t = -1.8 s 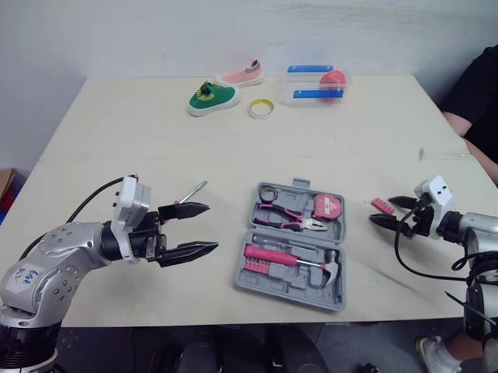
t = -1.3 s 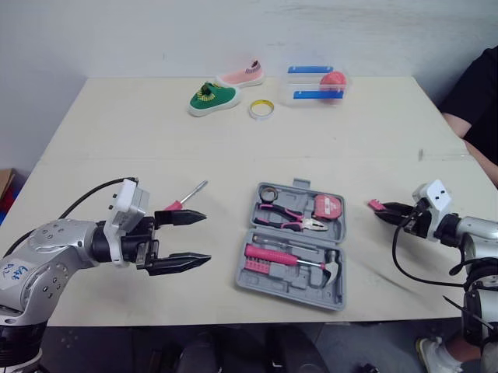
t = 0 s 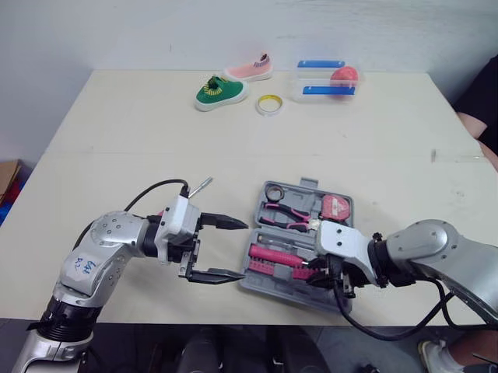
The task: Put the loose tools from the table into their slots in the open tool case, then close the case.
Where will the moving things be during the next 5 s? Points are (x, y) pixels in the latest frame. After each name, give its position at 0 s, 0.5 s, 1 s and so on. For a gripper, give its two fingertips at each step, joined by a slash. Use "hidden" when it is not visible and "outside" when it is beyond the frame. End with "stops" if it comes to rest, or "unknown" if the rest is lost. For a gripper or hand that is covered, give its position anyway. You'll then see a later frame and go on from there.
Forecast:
pink bit holder: (304, 274) (307, 279) (297, 282) (289, 285) stops
grey tool case: (299, 247) (298, 248) (294, 251) (290, 253) (286, 252) stops
left gripper: (249, 227)/(245, 277) (246, 232)/(244, 281) (242, 239)/(240, 288) (238, 246)/(235, 295) (234, 247)/(232, 296) (233, 249)/(229, 298) (228, 246)/(226, 293) (224, 242)/(223, 288) (183, 231)/(192, 269) (87, 207)/(117, 229) (93, 198)/(122, 218)
right gripper: (307, 265)/(306, 281) (310, 271)/(309, 287) (300, 274)/(297, 290) (292, 277)/(289, 292) (286, 272)/(282, 288) (305, 265)/(300, 297) (300, 271)/(297, 292) (295, 277)/(294, 288) (351, 268)/(342, 277) (496, 235)/(467, 258) (479, 213)/(441, 237)

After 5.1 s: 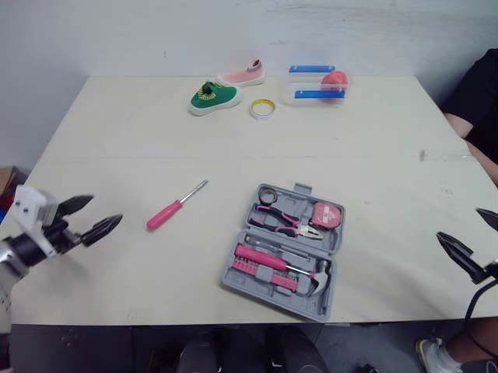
pink-handled screwdriver: (178, 204) (178, 204) (188, 200) (234, 200) (278, 268) (278, 284) (277, 288) (275, 292) stops
left gripper: (94, 196)/(123, 216) (151, 190)/(172, 209) (176, 196)/(189, 211) (222, 198)/(227, 211) (263, 256)/(259, 272) (265, 270)/(260, 285) (269, 271)/(261, 291) (282, 268)/(267, 297) (277, 286)/(274, 290) (276, 281)/(273, 286) (263, 252)/(262, 256)
right gripper: (475, 209)/(436, 233) (389, 187)/(362, 227) (354, 205)/(338, 253) (388, 222)/(369, 266) (396, 243)/(380, 290) (384, 261)/(373, 311) (381, 253)/(368, 300) (379, 252)/(364, 297) (381, 263)/(367, 308) (382, 264)/(368, 304) (371, 265)/(363, 288)

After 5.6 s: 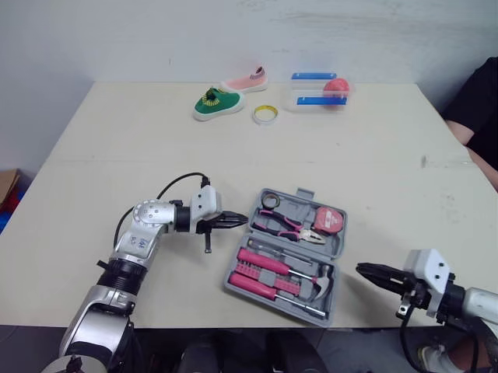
pink bit holder: (286, 282) (286, 282) (279, 268) (271, 253) (266, 246) (265, 246) (265, 246) (265, 245) (265, 244) (265, 242) (265, 238)
pink-handled screwdriver: (275, 293) (275, 293) (269, 278) (264, 264) (259, 257) (258, 257) (258, 257) (258, 256) (257, 255) (257, 254) (256, 249)
grey tool case: (286, 252) (286, 254) (275, 238) (264, 224) (258, 218) (258, 218) (258, 218) (258, 217) (258, 215) (258, 212) (258, 207)
left gripper: (248, 218)/(248, 221) (247, 222)/(247, 226) (233, 218)/(233, 221) (221, 214)/(222, 217) (214, 212)/(216, 215) (188, 205)/(197, 212) (152, 195)/(178, 208) (179, 192)/(197, 201) (205, 190)/(216, 194) (217, 187)/(221, 192) (220, 183)/(218, 191)
right gripper: (357, 265)/(356, 269) (331, 257)/(331, 260) (319, 236)/(319, 239) (302, 217)/(303, 220) (300, 212)/(300, 216) (328, 210)/(319, 219) (370, 194)/(345, 214) (339, 193)/(322, 207) (307, 192)/(298, 199) (294, 188)/(289, 195) (293, 184)/(291, 191)

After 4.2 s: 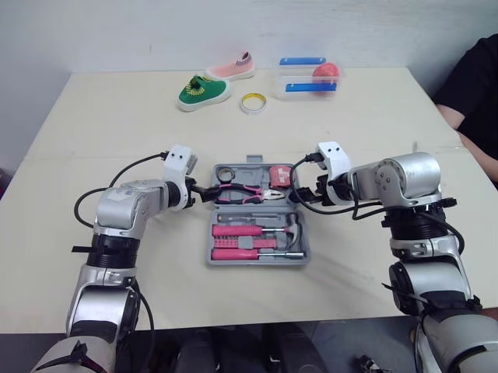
pink bit holder: (265, 243) (265, 242) (265, 236) (269, 241) (277, 252) hidden hidden hidden hidden hidden hidden
pink-handled screwdriver: (257, 255) (257, 253) (256, 246) (261, 252) (270, 264) hidden hidden hidden hidden hidden hidden
grey tool case: (258, 214) (258, 211) (258, 204) (263, 212) (270, 237) (268, 247) (268, 247) (271, 245) (258, 240) stops
left gripper: (216, 189)/(223, 191) (218, 187)/(219, 193) (219, 181)/(219, 188) (216, 183)/(220, 194) (203, 199)/(214, 232) (153, 207)/(168, 235) (196, 204)/(197, 208) (234, 212)/(235, 215) (225, 229)/(225, 233) (229, 207)/(230, 211) (268, 224)/(268, 228)
right gripper: (295, 191)/(289, 197) (293, 186)/(290, 193) (296, 183)/(294, 189) (309, 187)/(304, 192) (331, 210)/(320, 219) (354, 238)/(344, 255) (316, 296)/(315, 300) (299, 275)/(298, 279) (292, 240)/(291, 244) (306, 236)/(305, 240) (310, 246)/(310, 250)

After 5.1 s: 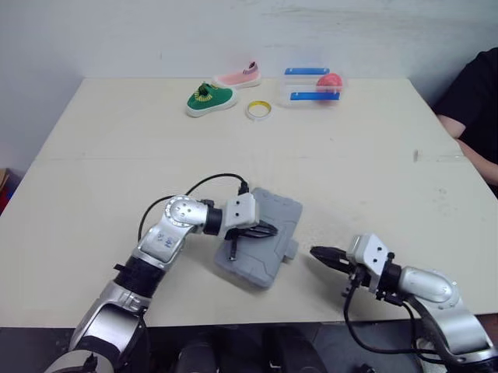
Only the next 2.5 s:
grey tool case: (258, 238) (258, 238) (257, 238) (249, 238) stops
left gripper: (278, 229)/(277, 233) (280, 225)/(279, 229) (280, 221)/(280, 225) (275, 222)/(275, 226) (263, 219)/(263, 224) (226, 200)/(229, 211)
right gripper: (310, 249)/(310, 252) (298, 249)/(297, 253) (286, 249)/(285, 252) (279, 246)/(278, 249) (285, 247)/(284, 251) (322, 245)/(321, 250)

